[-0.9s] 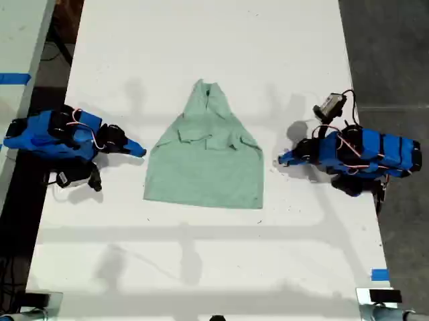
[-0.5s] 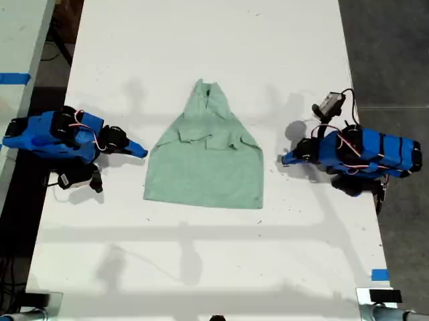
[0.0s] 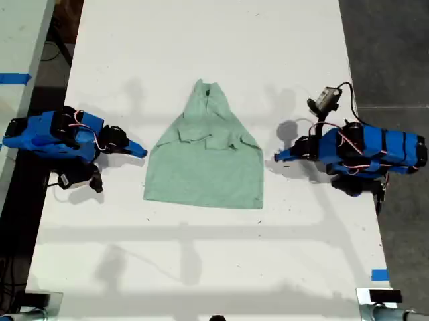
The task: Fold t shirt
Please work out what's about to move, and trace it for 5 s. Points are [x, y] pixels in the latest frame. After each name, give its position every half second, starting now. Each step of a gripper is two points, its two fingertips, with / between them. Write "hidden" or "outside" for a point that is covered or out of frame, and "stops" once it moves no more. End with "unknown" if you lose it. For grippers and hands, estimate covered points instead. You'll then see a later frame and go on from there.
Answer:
robot's right gripper: [282, 158]/[285, 160] [263, 169]/[272, 170] [257, 165]/[258, 165] [214, 176]/[215, 176] [240, 165]/[245, 164] [281, 170]/[282, 170] stops

